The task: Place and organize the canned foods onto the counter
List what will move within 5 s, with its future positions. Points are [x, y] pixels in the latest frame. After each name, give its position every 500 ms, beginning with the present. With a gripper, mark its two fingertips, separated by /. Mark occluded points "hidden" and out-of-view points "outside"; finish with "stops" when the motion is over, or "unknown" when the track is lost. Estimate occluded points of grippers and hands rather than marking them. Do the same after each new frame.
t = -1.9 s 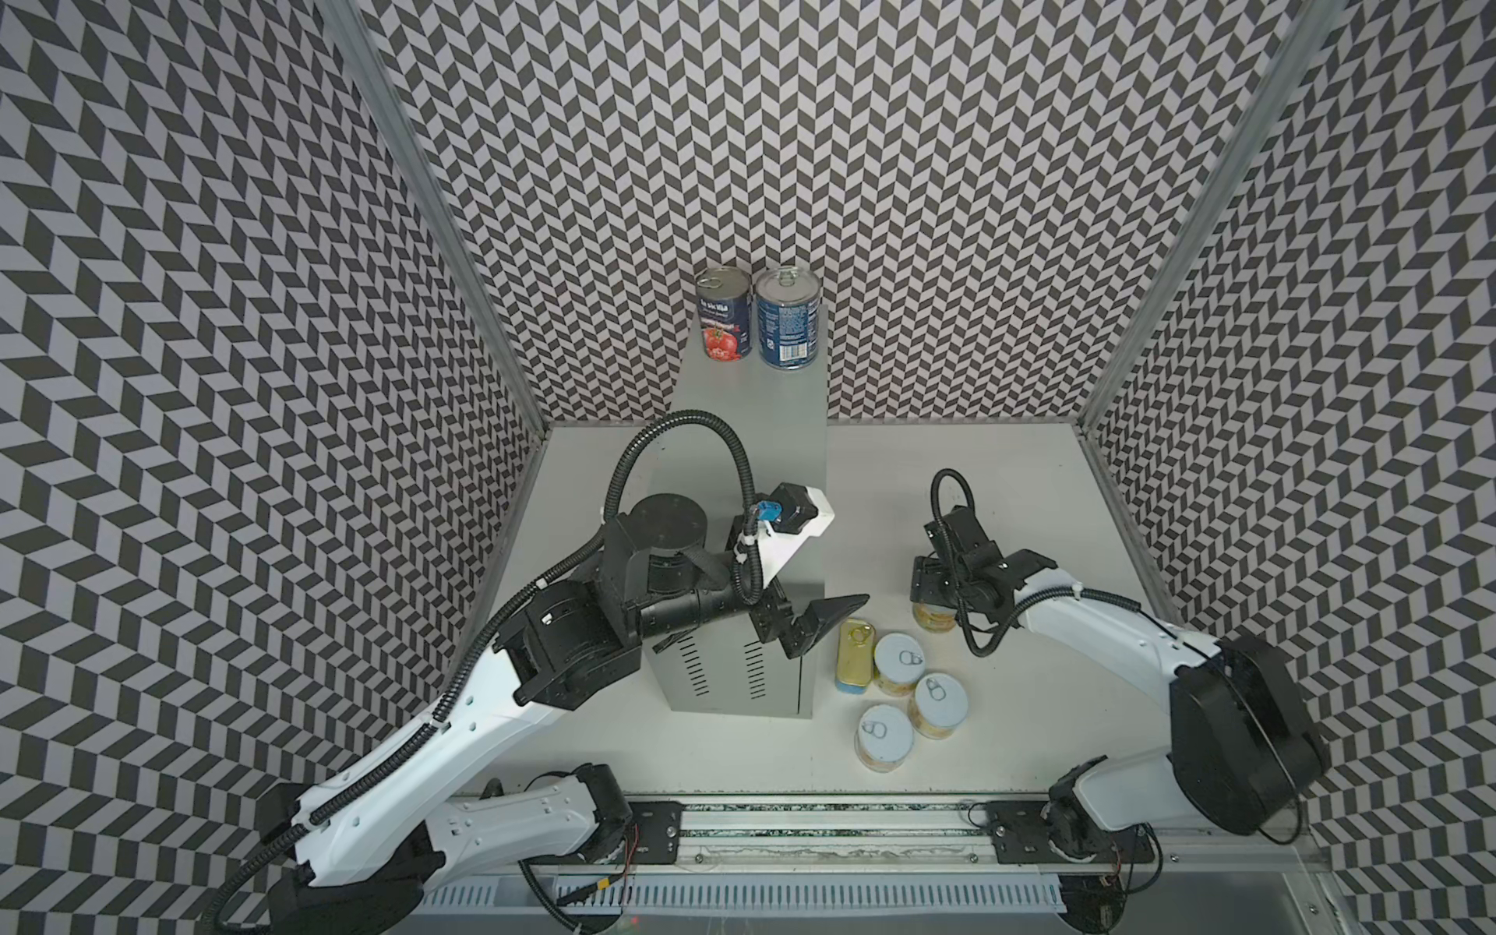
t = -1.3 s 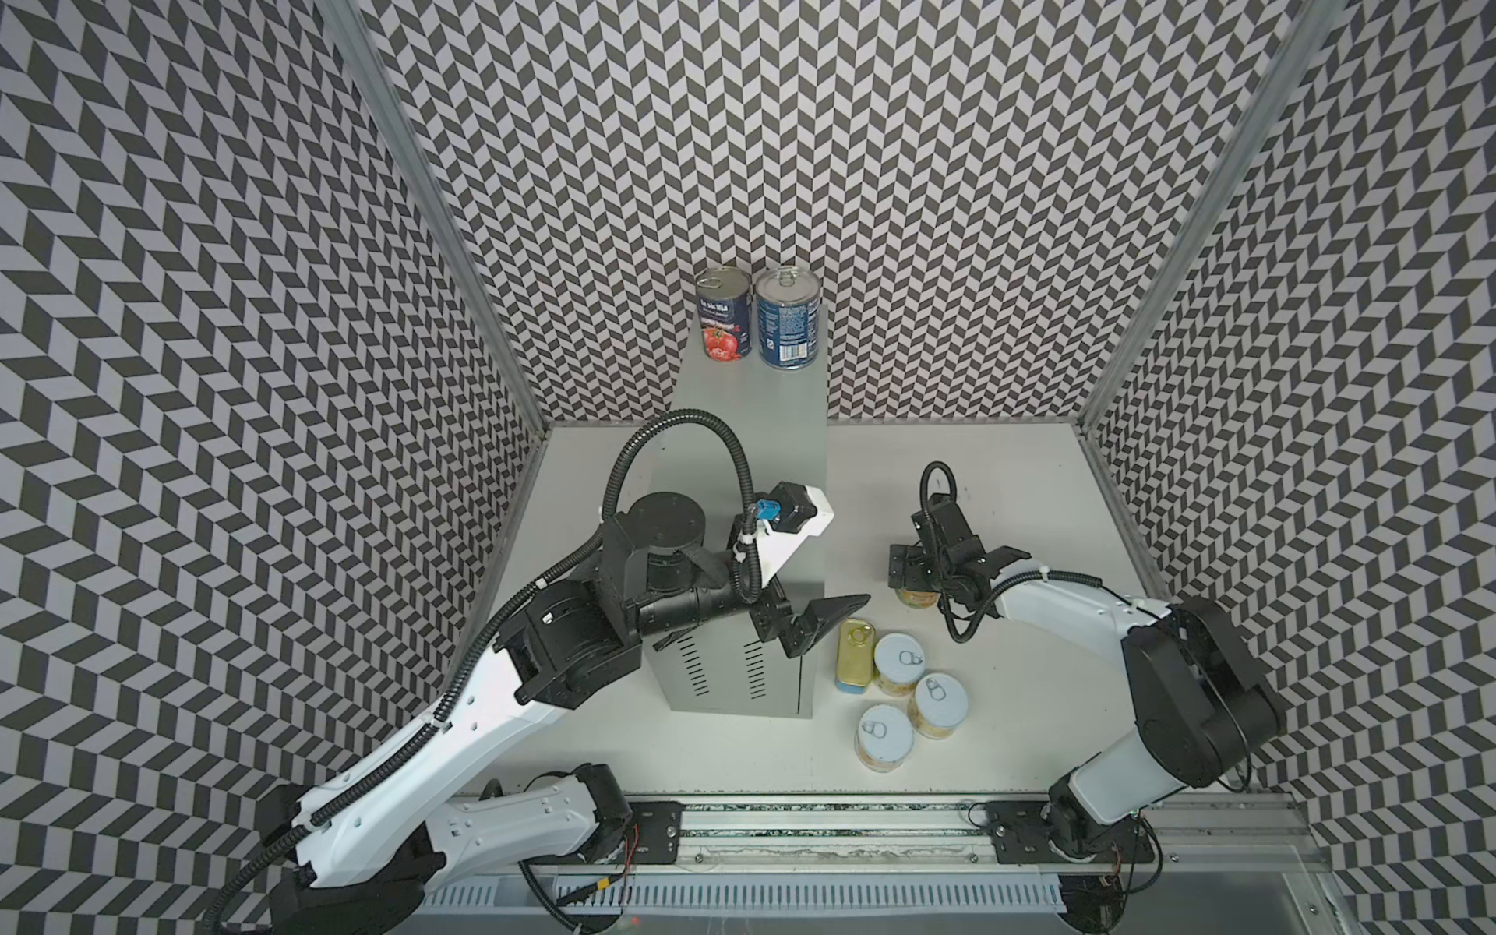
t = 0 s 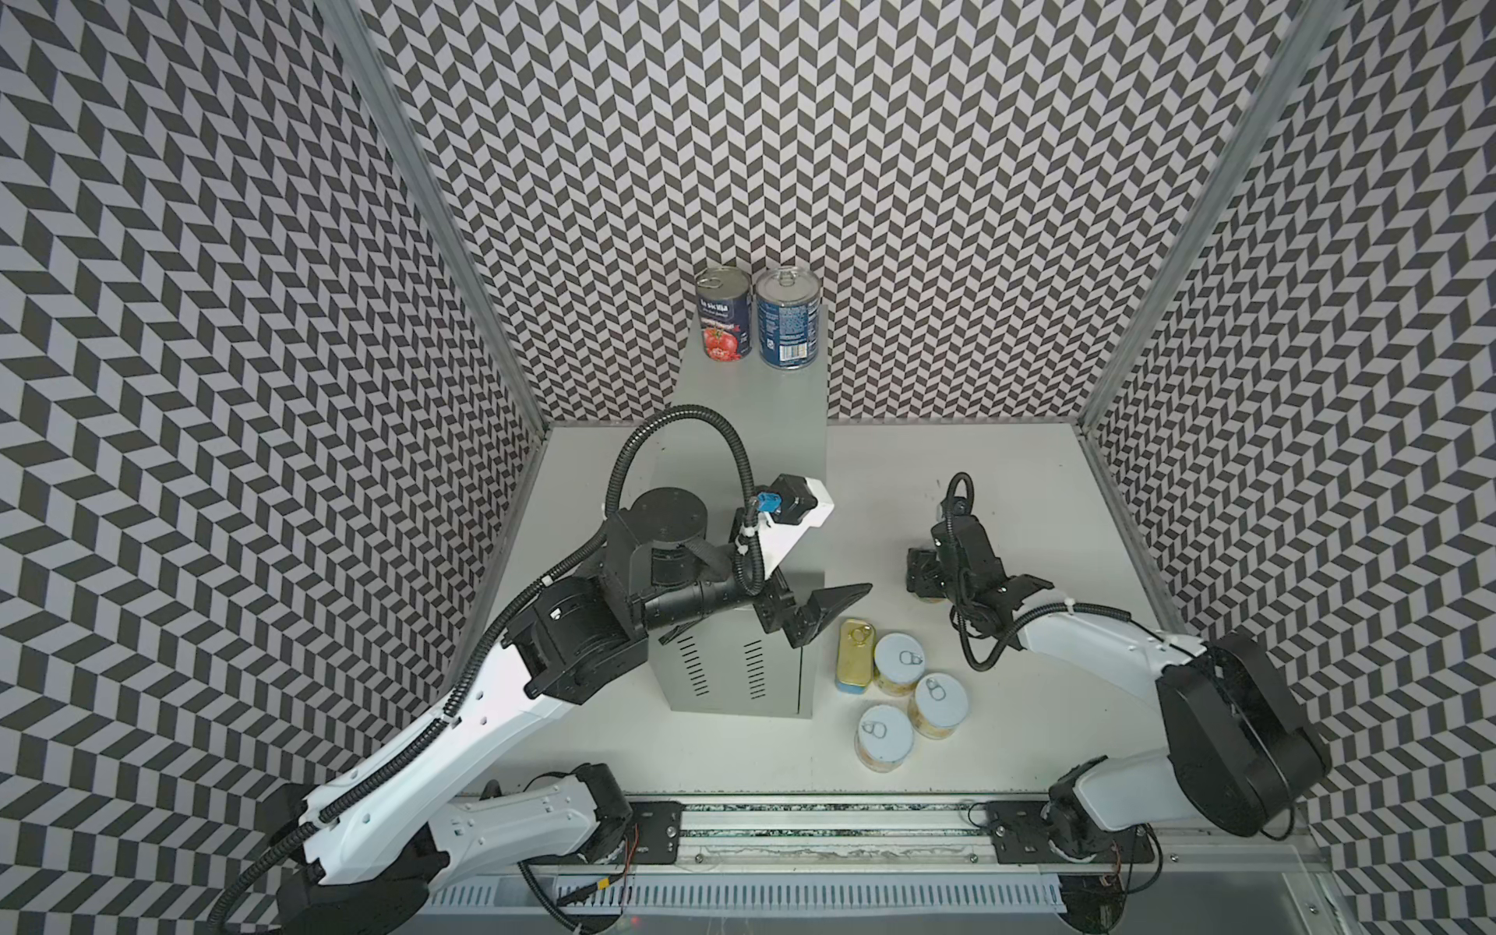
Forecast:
orange and green can with white lid: [930, 570] [937, 456] [891, 399] [842, 394] [793, 423] [776, 434] [776, 432] [776, 432] [778, 432] [743, 414] [714, 389]
robot's left gripper: [827, 512]/[868, 587] [793, 468]/[851, 533] [747, 451]/[815, 505] [675, 453]/[752, 499] [661, 463]/[737, 511] [691, 471]/[763, 521] [723, 456]/[790, 498] [739, 425]/[801, 463] [753, 400]/[807, 432] [725, 388]/[773, 411] [697, 359]/[742, 382]
robot's right gripper: [910, 558]/[953, 559] [912, 447]/[960, 439] [878, 374]/[920, 351] [786, 390]/[826, 365] [752, 422]/[793, 393] [733, 407]/[782, 369] [805, 449]/[865, 404] [871, 522]/[928, 472] [867, 556]/[918, 501] [856, 560]/[903, 503] [840, 513]/[892, 464]

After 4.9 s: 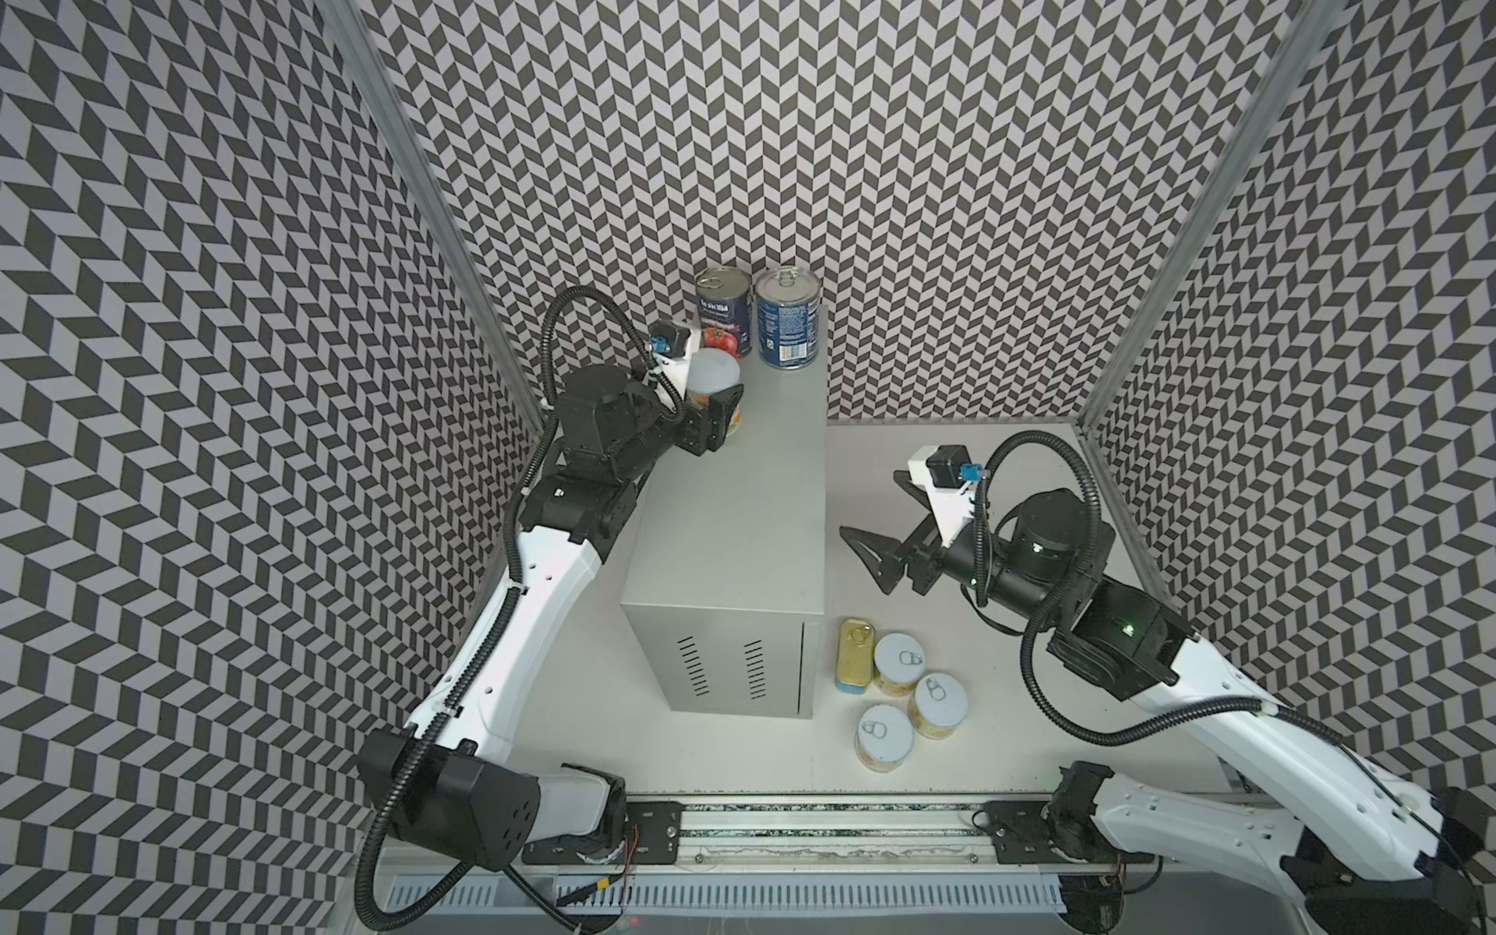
orange and green can with white lid: [713, 393] [716, 375] [710, 371] [722, 368] stops
robot's left gripper: [694, 365]/[740, 387] [693, 344]/[735, 367] [701, 342]/[741, 367] [711, 338]/[753, 364] [700, 347]/[753, 377] [704, 354]/[750, 379] [705, 354]/[749, 379] [707, 355]/[749, 378] [706, 354]/[748, 377] [702, 350]/[749, 375] [692, 347]/[750, 377]
robot's right gripper: [841, 530]/[891, 479] [843, 489]/[899, 442] [840, 486]/[896, 439] [841, 485]/[898, 439] [844, 488]/[901, 441] [850, 492]/[906, 446] stops

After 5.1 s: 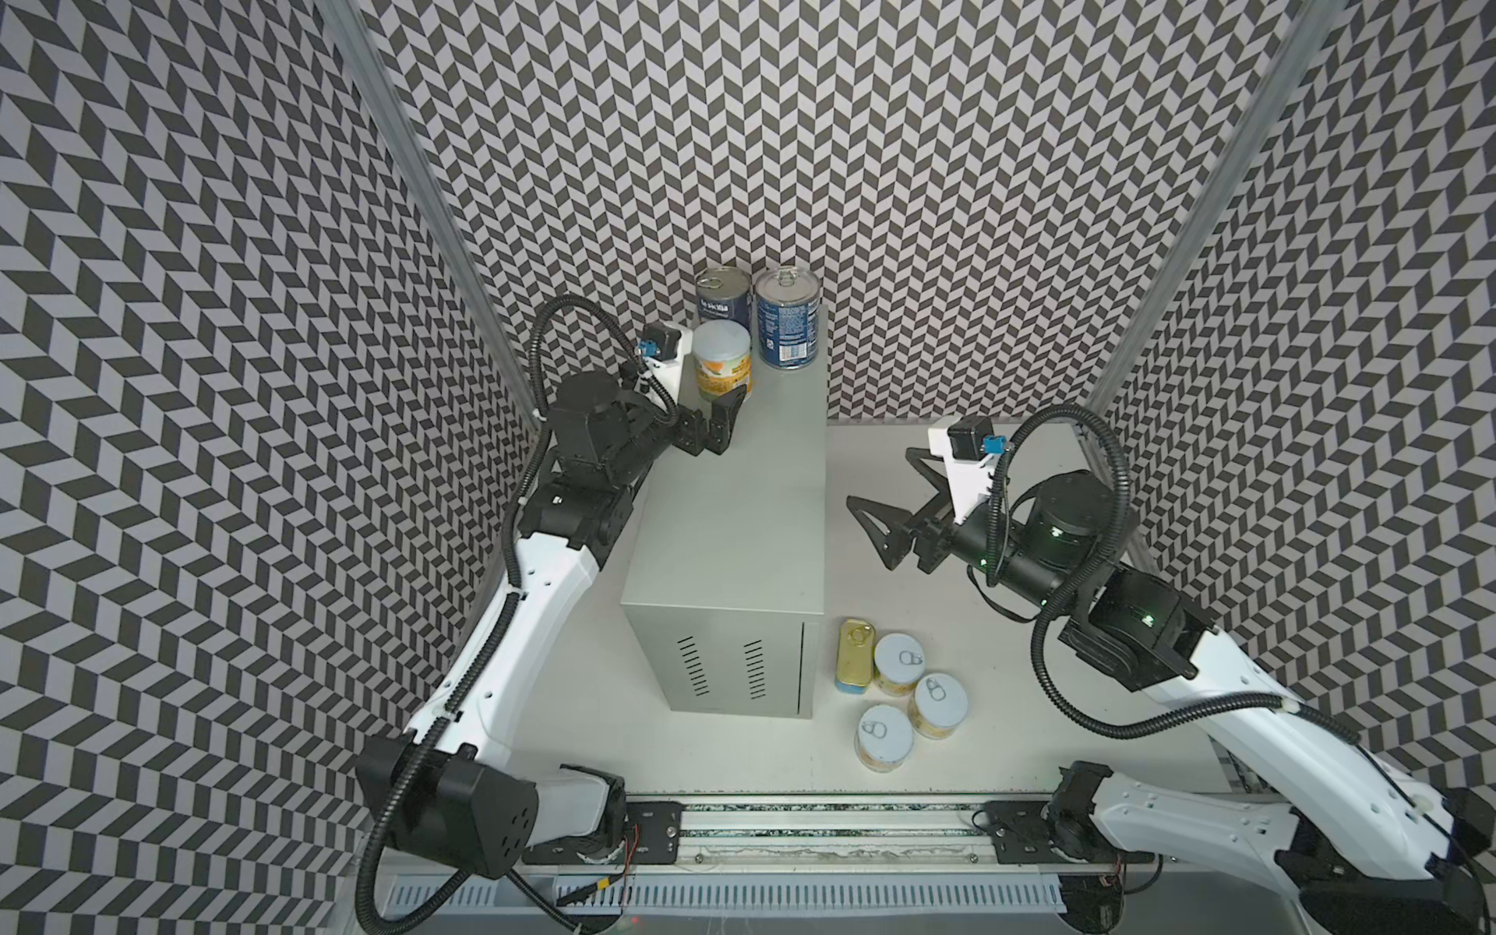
robot's left gripper: [681, 359]/[741, 387] [672, 394]/[733, 413] [671, 382]/[728, 400] [687, 379]/[742, 399] [699, 373]/[755, 394] [699, 370]/[754, 388] [698, 370]/[752, 387] [692, 370]/[746, 385] [689, 369]/[742, 385] [687, 369]/[743, 385] [669, 373]/[731, 387]
robot's right gripper: [848, 500]/[903, 456] [841, 487]/[898, 445] [829, 478]/[889, 442] [828, 475]/[888, 439] [833, 478]/[893, 441] stops

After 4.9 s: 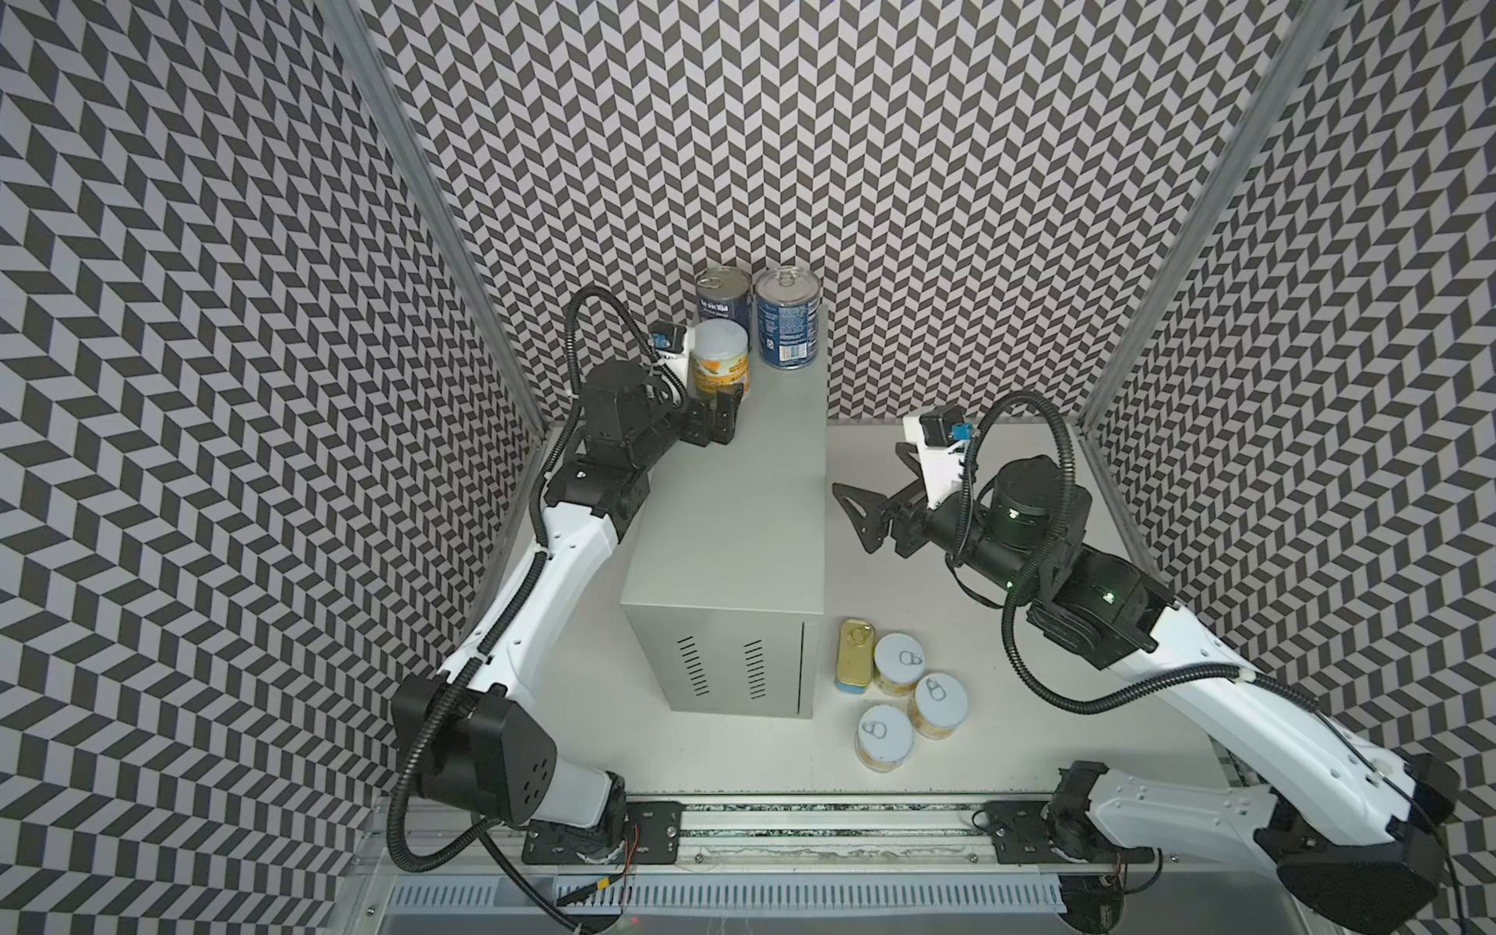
robot's left gripper: [681, 370]/[740, 387] [640, 413]/[709, 424] [719, 462]/[782, 504] [782, 478]/[838, 536] [788, 487]/[841, 547] [787, 485]/[839, 545] [786, 482]/[837, 541] [784, 481]/[835, 539] [785, 479]/[835, 537] [791, 482]/[839, 542] [816, 491]/[860, 554]
robot's right gripper: [834, 487]/[893, 450] [834, 486]/[892, 449] [868, 486]/[936, 467] [888, 598]/[952, 587] [883, 659]/[942, 645] [871, 670]/[927, 654] [886, 646]/[927, 638] [871, 613]/[927, 599] [870, 654]/[925, 638] [873, 656]/[920, 642] [884, 613]/[930, 605]

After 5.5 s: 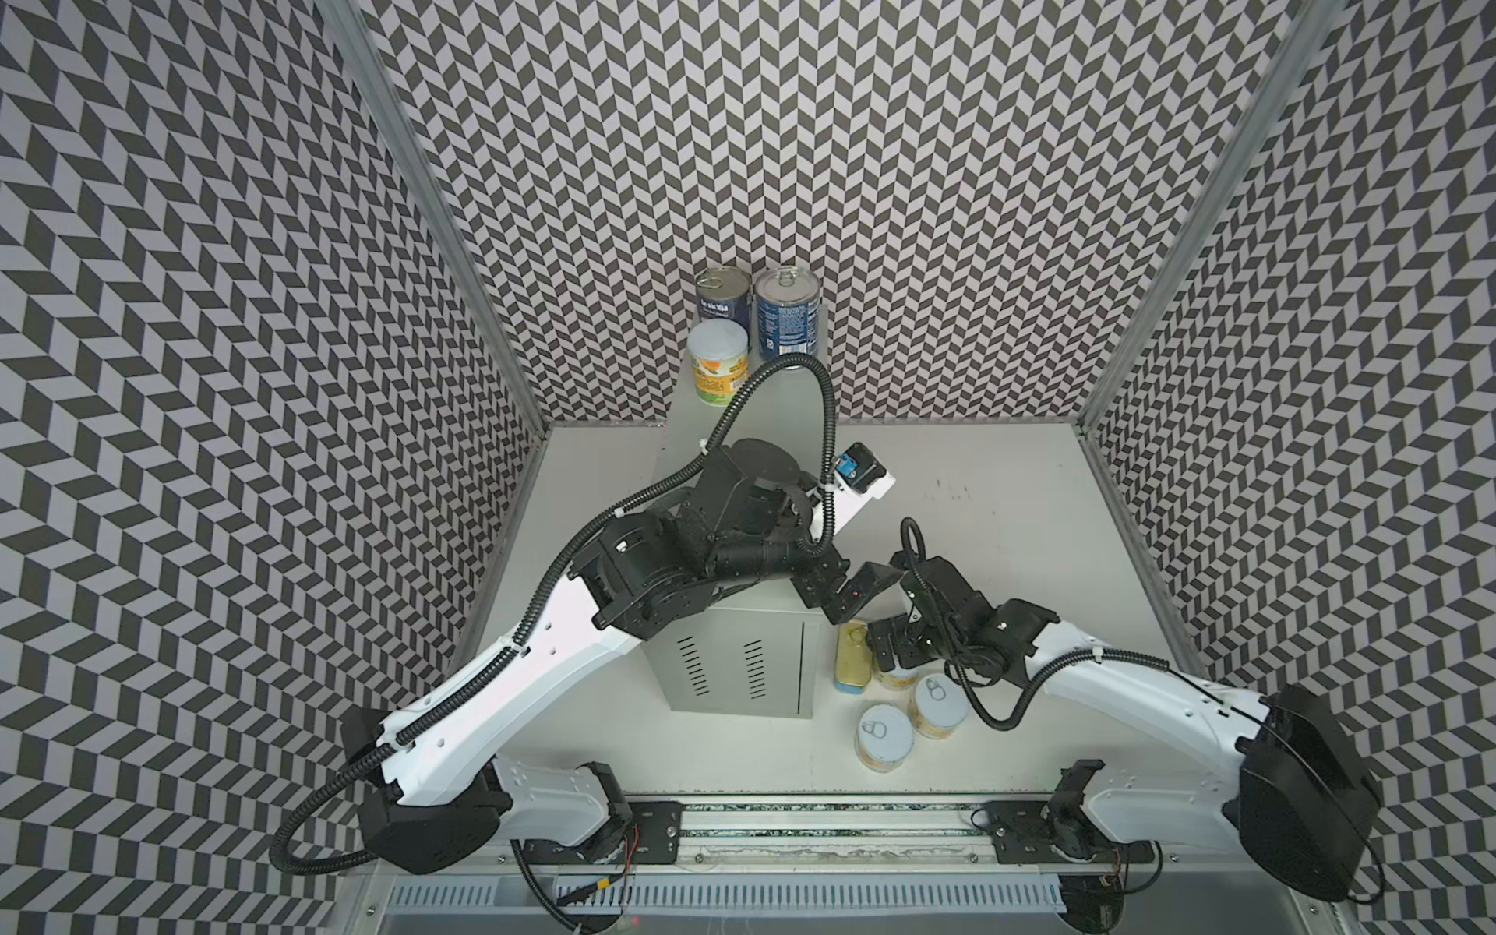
yellow and white pull-tab can: [898, 662] [901, 658] [910, 625] [914, 601] [912, 603] [916, 601] [881, 531] [846, 460] [818, 404] [801, 402] [799, 402]
robot's left gripper: [853, 510]/[899, 576] [852, 512]/[899, 579] [849, 509]/[896, 575] [850, 512]/[896, 579] [854, 511]/[900, 578] [843, 507]/[891, 574] [778, 507]/[836, 568] [733, 500]/[797, 556] [718, 491]/[785, 546] [714, 483]/[782, 531] [705, 477]/[774, 519]
robot's right gripper: [868, 641]/[923, 623] [877, 656]/[922, 644] [887, 623]/[929, 617] [883, 584]/[936, 579] [888, 598]/[939, 592] [893, 590]/[934, 583] [887, 492]/[932, 479] [858, 395]/[904, 374] [796, 404]/[839, 380] [771, 397]/[816, 372] [771, 409]/[824, 378]

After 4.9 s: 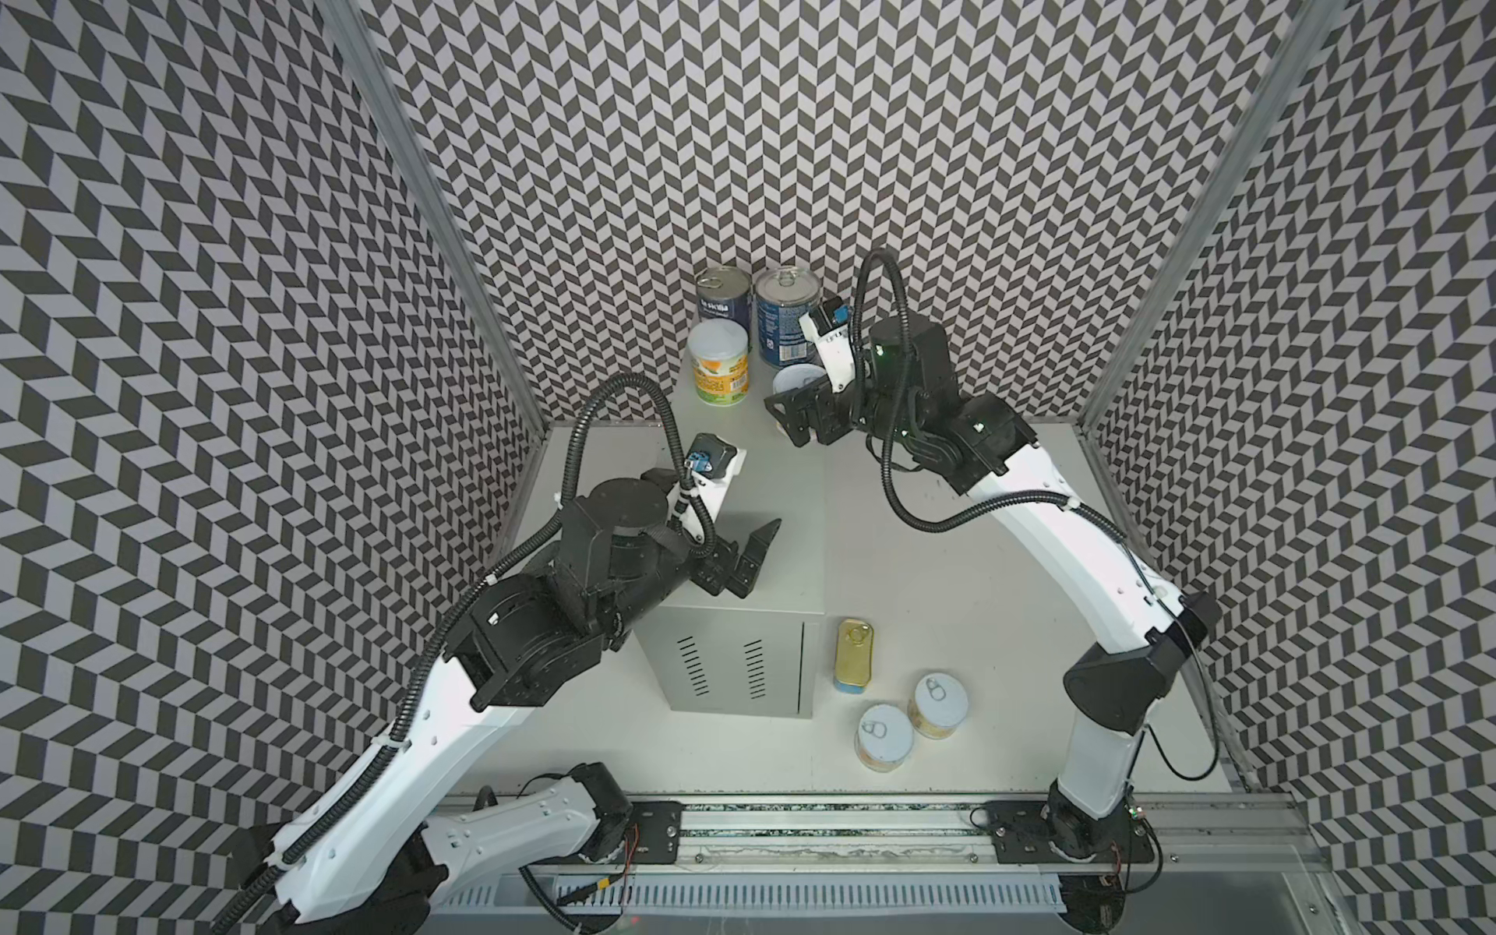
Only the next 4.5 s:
robot's left gripper: [707, 478]/[776, 522] [690, 472]/[758, 509] [680, 477]/[748, 508] [677, 474]/[746, 506] [680, 475]/[748, 507] [680, 475]/[748, 507] [681, 475]/[749, 507] [684, 475]/[751, 507] [679, 474]/[748, 501] [711, 462]/[776, 502]
robot's right gripper: [767, 402]/[820, 372] [775, 413]/[824, 384] [774, 405]/[815, 383] [769, 390]/[810, 371] [766, 382]/[809, 364] [763, 384]/[814, 362] [805, 409]/[867, 385] [863, 429]/[931, 412] [862, 444]/[929, 427] [885, 473]/[952, 460]

